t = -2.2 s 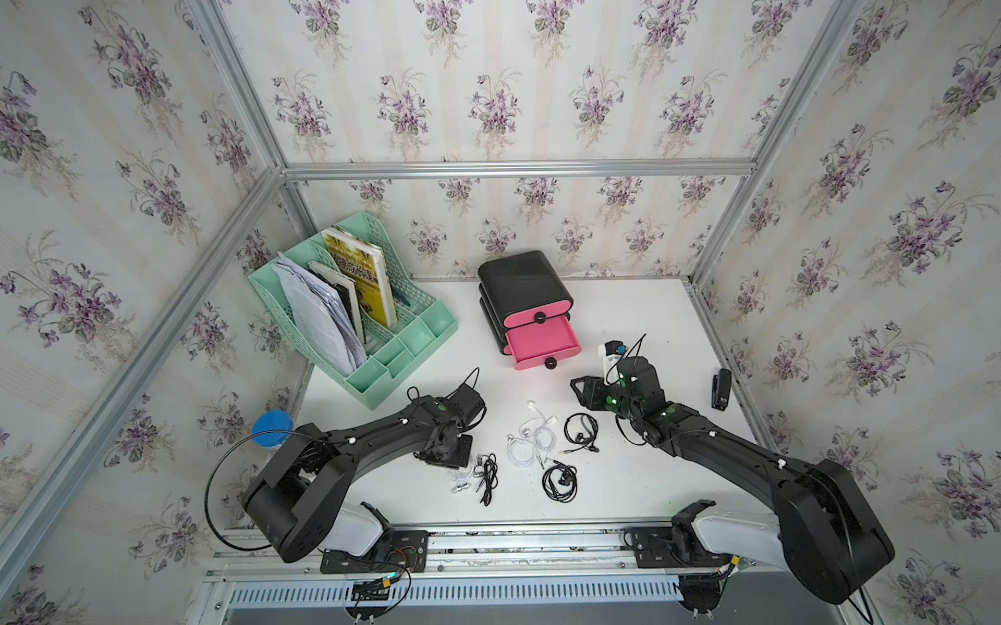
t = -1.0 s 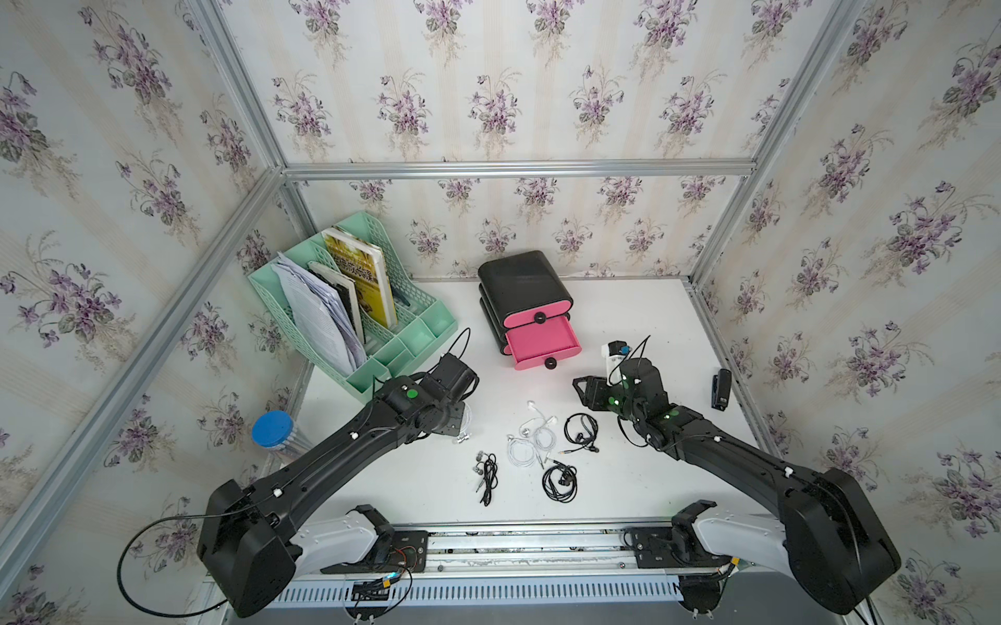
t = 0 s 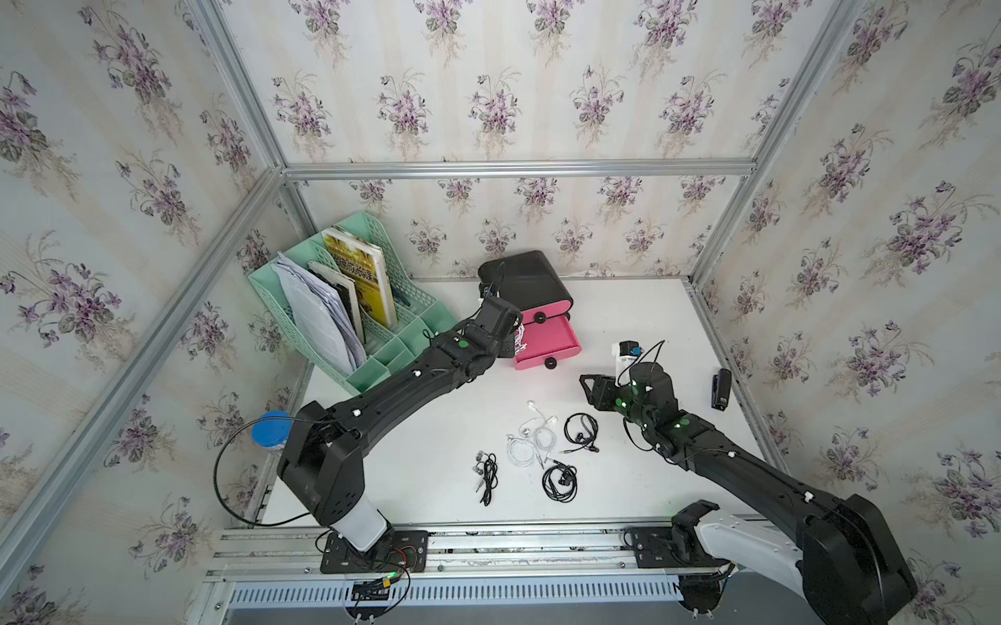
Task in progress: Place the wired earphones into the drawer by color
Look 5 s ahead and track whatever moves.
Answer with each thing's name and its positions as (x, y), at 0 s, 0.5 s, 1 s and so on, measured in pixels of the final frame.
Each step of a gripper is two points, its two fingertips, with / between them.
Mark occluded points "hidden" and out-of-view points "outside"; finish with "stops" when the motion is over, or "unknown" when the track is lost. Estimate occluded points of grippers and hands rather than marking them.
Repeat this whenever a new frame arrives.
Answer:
white wired earphones: (518, 339) (543, 336) hidden hidden hidden (541, 339) stops
robot's left gripper: (495, 332)/(498, 333) (520, 330)/(523, 330) (527, 334)/(530, 334) (525, 333)/(540, 332) (512, 327)/(544, 328) (471, 365)/(512, 371) (453, 397)/(494, 407) (456, 417)/(496, 427) (449, 422)/(489, 432) stops
robot's right gripper: (581, 378)/(598, 380) (584, 378)/(601, 379) (584, 380)/(601, 382) (583, 381)/(600, 383) (577, 376)/(594, 377) (549, 412)/(562, 411) (526, 434)/(539, 431) (516, 441)/(526, 436) (520, 445)/(529, 439) stops

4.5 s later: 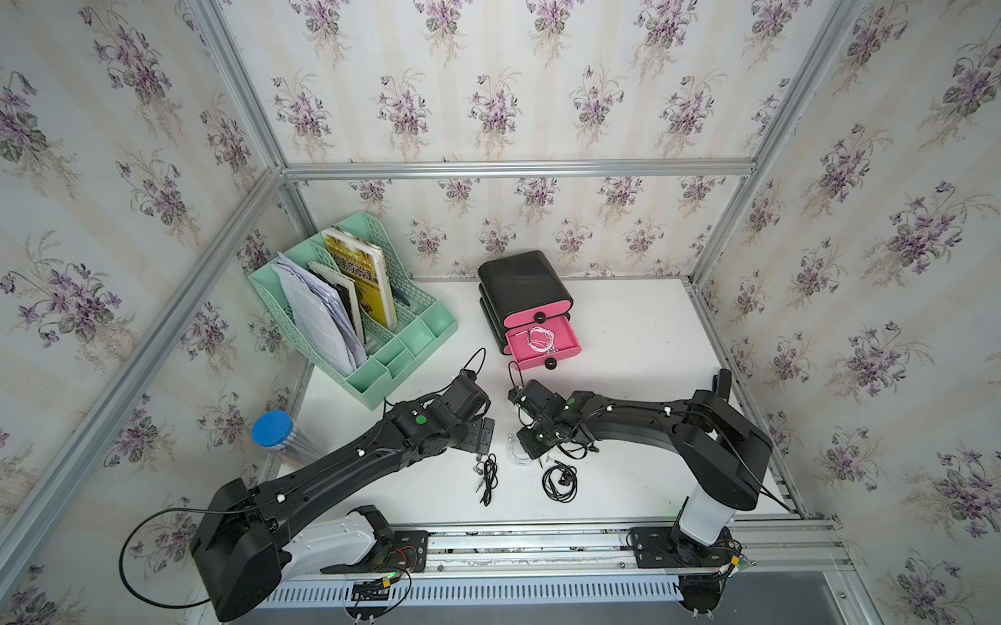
white wired earphones: (519, 450) (515, 442) (513, 430) (513, 414) (514, 407) (516, 412) (518, 411) (518, 407) (534, 365) (537, 340) (528, 336)
robot's left gripper: (448, 423)/(488, 433) (447, 423)/(487, 432) (445, 421)/(485, 430) (437, 419)/(478, 428) (449, 417)/(489, 428) (474, 410)/(506, 419) (497, 412)/(516, 416) (488, 406)/(519, 412) (462, 402)/(499, 407) (451, 408)/(488, 412) (444, 412)/(482, 416)
robot's right gripper: (524, 447)/(530, 442) (524, 440)/(526, 438) (520, 421)/(521, 420) (522, 399)/(523, 398) (524, 401)/(525, 401) (526, 407)/(528, 407) (524, 409)/(526, 409) (525, 404)/(527, 403) (554, 358)/(555, 358) (550, 337)/(552, 337) (539, 334)/(540, 335)

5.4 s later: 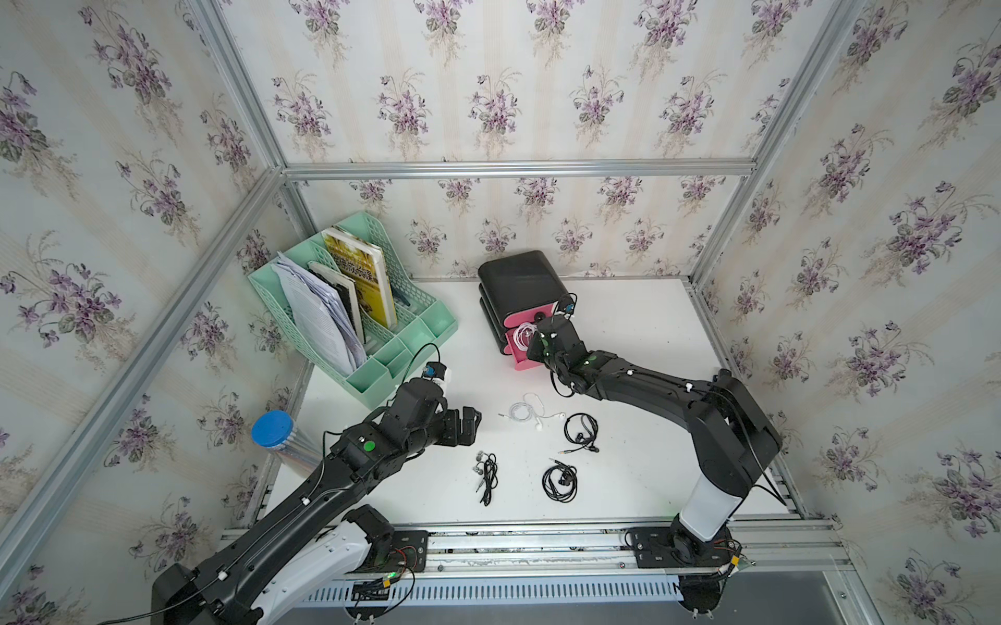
robot's right gripper: (538, 337)/(539, 338) (538, 337)/(539, 338) (537, 338)/(540, 339) (539, 329)/(548, 332) (531, 370)/(542, 370) (527, 410)/(539, 407) (527, 411)/(537, 409) (526, 408)/(535, 406) (526, 408)/(532, 406) (529, 406)/(530, 406) (530, 396)/(532, 396)

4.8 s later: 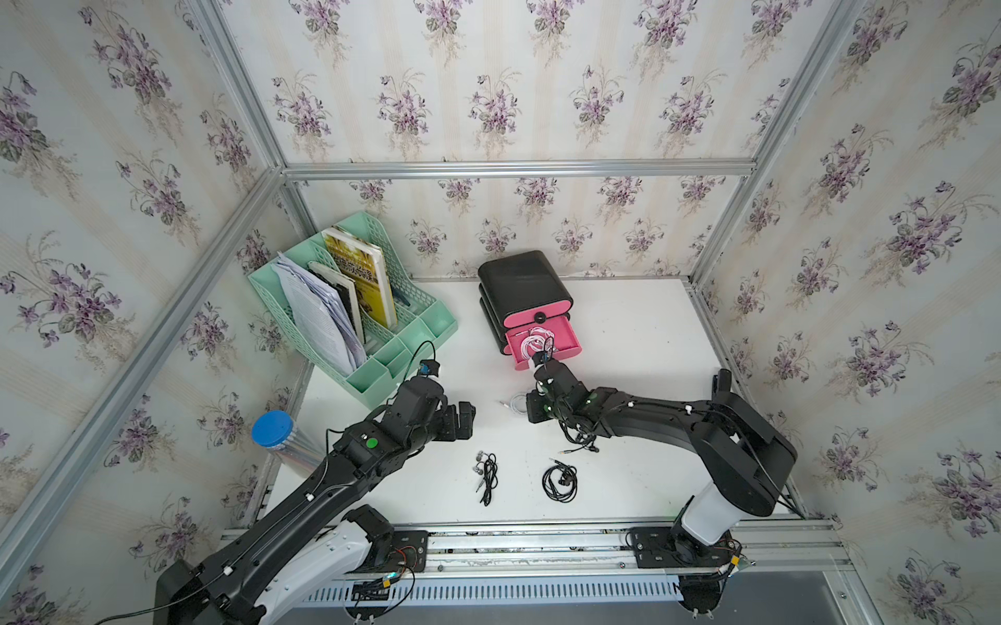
white wired earphones: (521, 405) (524, 392) (532, 360) (541, 336) (544, 329) (543, 332) (543, 336) stops
robot's left gripper: (435, 410)/(474, 410) (435, 410)/(474, 410) (435, 410)/(474, 410) (434, 410)/(474, 410) (434, 410)/(473, 410) (434, 411)/(473, 411) (434, 410)/(474, 410) (435, 410)/(475, 410) (446, 398)/(485, 398) stops
robot's right gripper: (529, 401)/(530, 400) (533, 388)/(534, 387) (542, 353)/(543, 353) (554, 327)/(556, 326) (557, 317)/(559, 317) (554, 327)/(556, 327) (554, 333)/(556, 332) (551, 327)/(558, 326) (559, 329)/(573, 328) (567, 365)/(587, 369) (564, 368)/(582, 376)

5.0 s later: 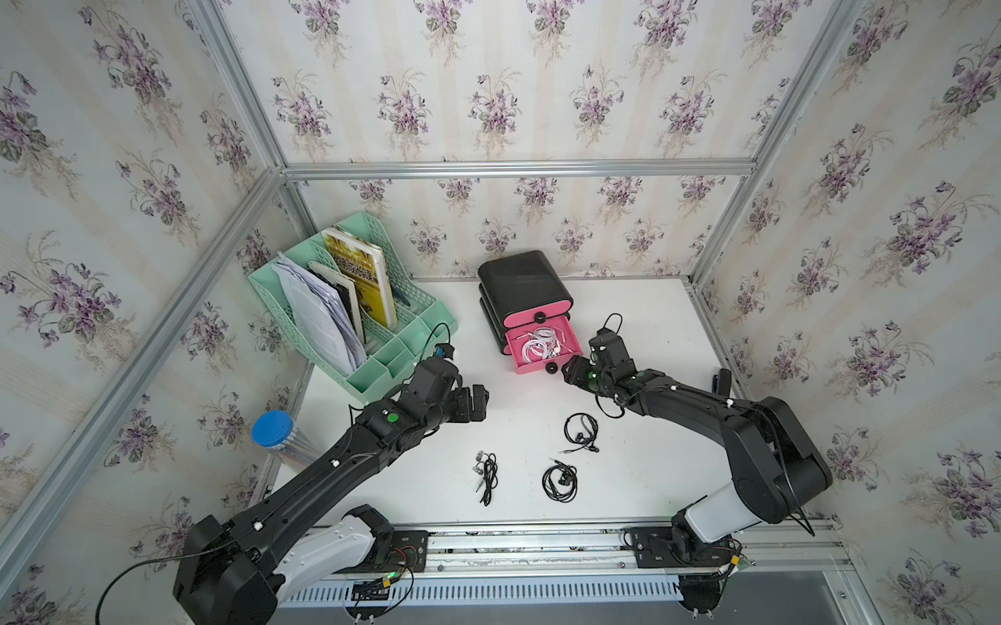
pink drawer with black knob: (543, 345) (541, 338) (537, 327) (532, 317) stops
robot's left gripper: (449, 395)/(487, 395) (448, 395)/(486, 395) (446, 393)/(485, 393) (444, 392)/(483, 392) (444, 390)/(483, 390) (448, 374)/(486, 373) (464, 349)/(498, 345) (470, 344)/(504, 338) (469, 346)/(502, 340) (464, 352)/(498, 346) (459, 355)/(494, 349)
robot's right gripper: (564, 368)/(582, 376) (560, 353)/(578, 362) (553, 340)/(570, 349) (550, 332)/(566, 341) (547, 324)/(563, 333) (556, 339)/(571, 347) (544, 346)/(555, 352) (538, 344)/(547, 350) (533, 342)/(541, 348) (534, 343)/(540, 347) (540, 352)/(546, 356)

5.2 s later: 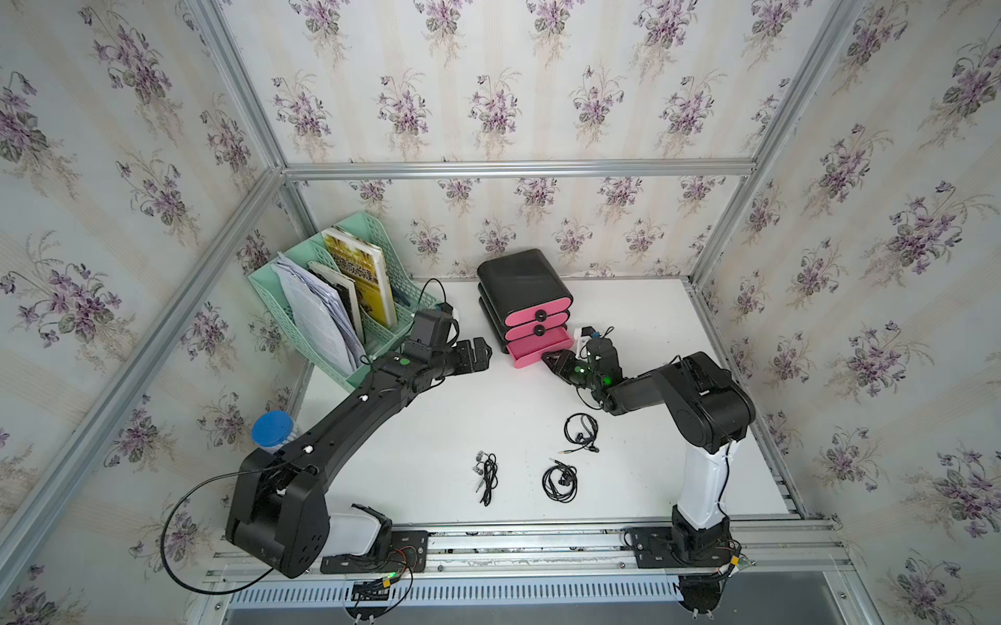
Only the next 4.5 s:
black wired earphones: (486, 477) (486, 477) (486, 477) (486, 477) (486, 477) (486, 477) (486, 476) (493, 452) hidden hidden
robot's left gripper: (456, 357)/(491, 352) (452, 364)/(487, 358) (453, 378)/(488, 373) (455, 428)/(493, 432) (468, 457)/(503, 466) (481, 476)/(501, 482) (488, 483)/(494, 485) (494, 459)/(499, 461) (514, 398)/(517, 400) (536, 364)/(538, 366)
robot's right gripper: (543, 356)/(549, 361) (547, 367)/(554, 372) (548, 369)/(558, 375) (561, 373)/(575, 378) (578, 386)/(595, 389) (580, 388)/(597, 391) (581, 389)/(598, 393) (582, 387)/(599, 390) (586, 385)/(603, 388) (590, 387)/(607, 390)

